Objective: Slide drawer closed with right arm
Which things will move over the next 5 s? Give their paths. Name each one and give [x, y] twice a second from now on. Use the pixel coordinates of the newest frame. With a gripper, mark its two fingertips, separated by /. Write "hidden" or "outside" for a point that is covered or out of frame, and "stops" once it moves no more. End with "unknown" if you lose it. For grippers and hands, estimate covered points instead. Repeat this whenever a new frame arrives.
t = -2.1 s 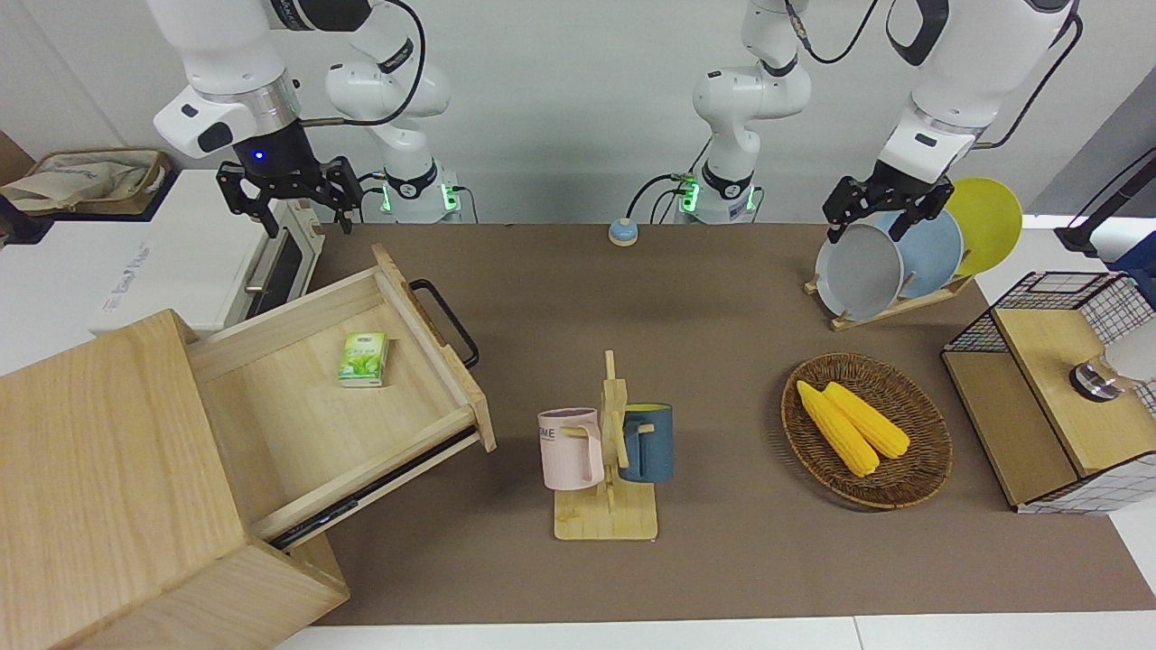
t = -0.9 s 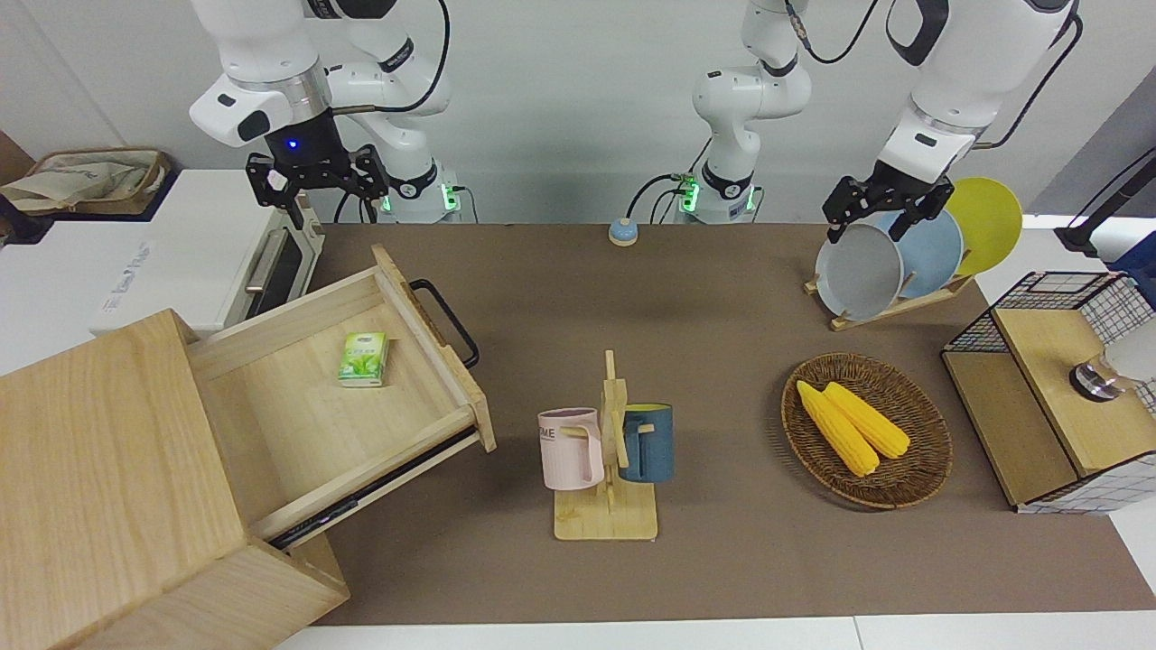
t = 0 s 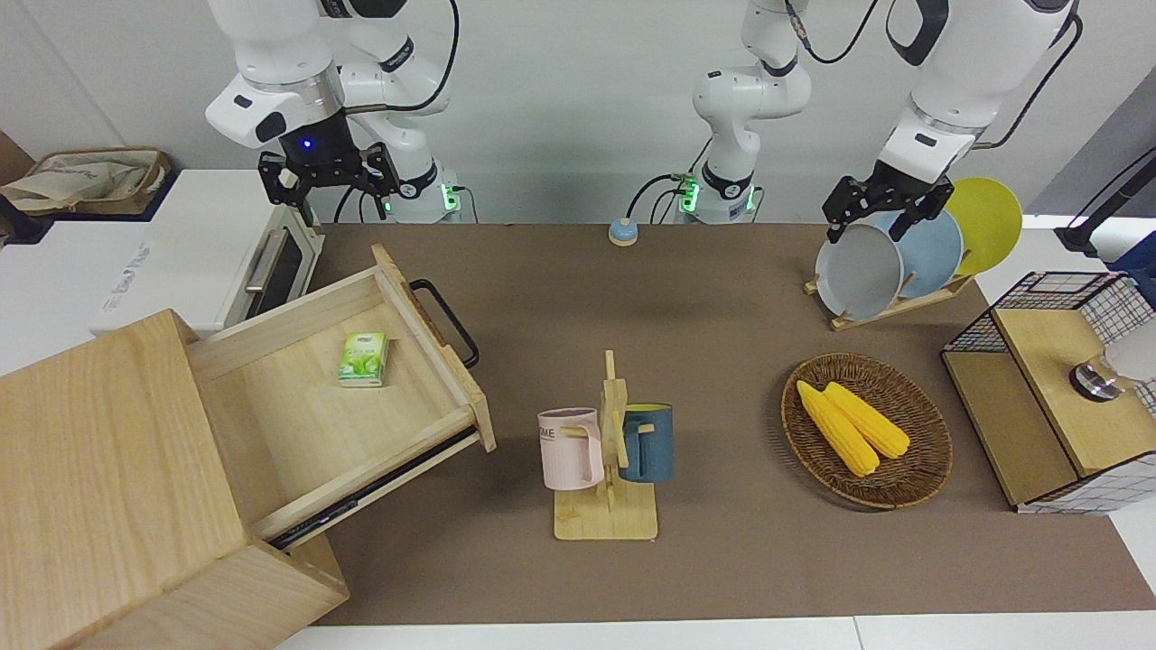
robot's right gripper: [315, 222]/[382, 216] [332, 217]/[378, 212] [367, 202]/[369, 201] [406, 189]/[407, 189] [458, 205]/[459, 205] [509, 234]/[509, 234] [511, 250]/[511, 251] [506, 268]/[506, 269] [489, 284]/[489, 285] [483, 288]/[483, 288] [475, 300]/[476, 300]

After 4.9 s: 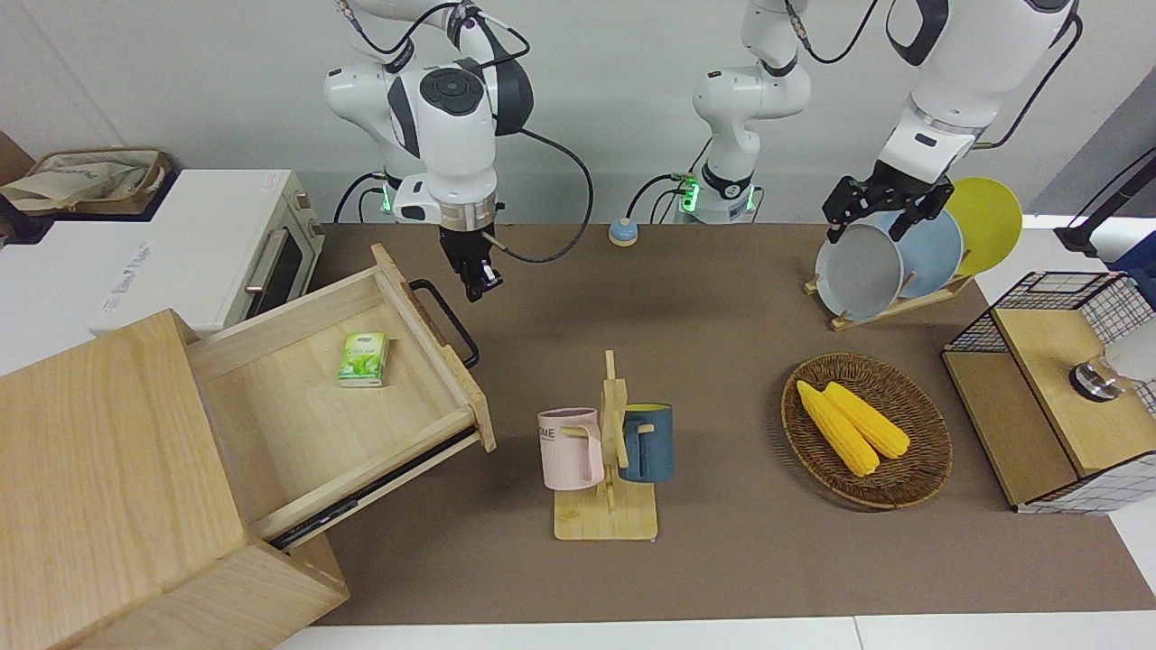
wooden drawer with black handle: [332, 397] [332, 397] [332, 397] [329, 399] [308, 408] [277, 424] [243, 442] [205, 460] [167, 480] [138, 496] [133, 498]
small green packet: [363, 359] [363, 359] [363, 359] [359, 361] [339, 370] [308, 386] [273, 402] [234, 420] [215, 430] hidden hidden
robot's right gripper: [475, 299]/[476, 299] [477, 307]/[477, 307] [466, 321]/[466, 321] [453, 332]/[453, 332] [448, 343]/[448, 344] [420, 363]/[420, 363] [389, 372]/[389, 372] [347, 386]/[348, 387] [309, 401]/[309, 401] [281, 410]/[281, 410] [277, 411]/[277, 411]

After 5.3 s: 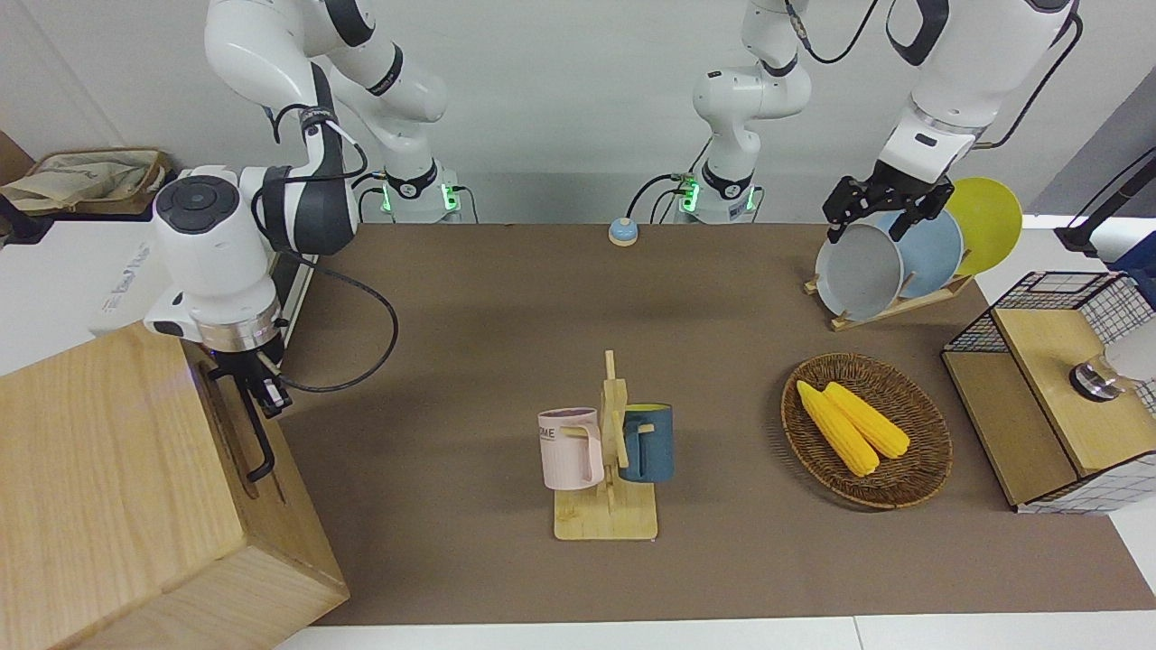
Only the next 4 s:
robot's right gripper: [273, 414]/[274, 414] [271, 413]/[271, 414] [282, 394]/[287, 399] [308, 355]/[358, 371] [326, 313]/[392, 311] [339, 250]/[403, 239] [340, 228]/[402, 216] [334, 218]/[398, 208] [328, 216]/[392, 207]

